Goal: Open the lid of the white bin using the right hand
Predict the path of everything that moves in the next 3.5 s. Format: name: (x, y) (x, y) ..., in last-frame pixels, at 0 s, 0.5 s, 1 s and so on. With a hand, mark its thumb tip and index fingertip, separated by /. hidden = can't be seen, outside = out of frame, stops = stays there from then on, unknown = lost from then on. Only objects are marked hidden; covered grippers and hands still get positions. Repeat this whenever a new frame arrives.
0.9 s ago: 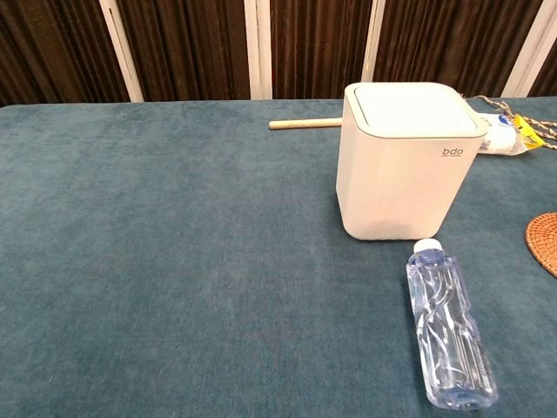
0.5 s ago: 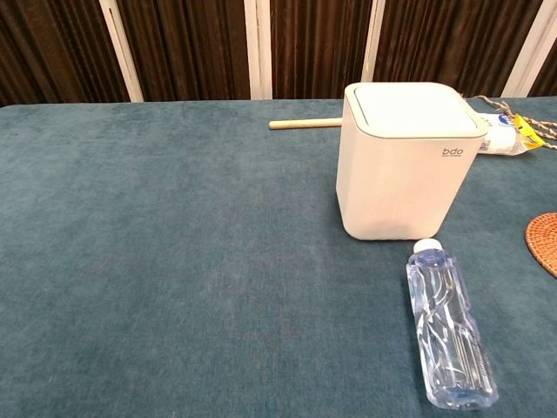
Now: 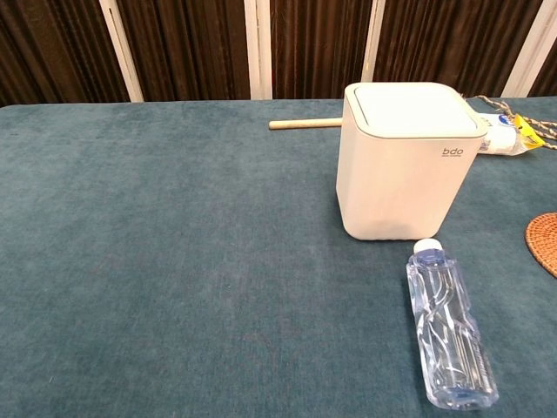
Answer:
white bin lid: (414, 109) (414, 109) (414, 109) (414, 109) (414, 109) (417, 94) (411, 71) (406, 62)
right robot hand: outside outside outside (532, 145)/(457, 101) (502, 154)/(430, 118) (501, 132)/(438, 87) outside outside

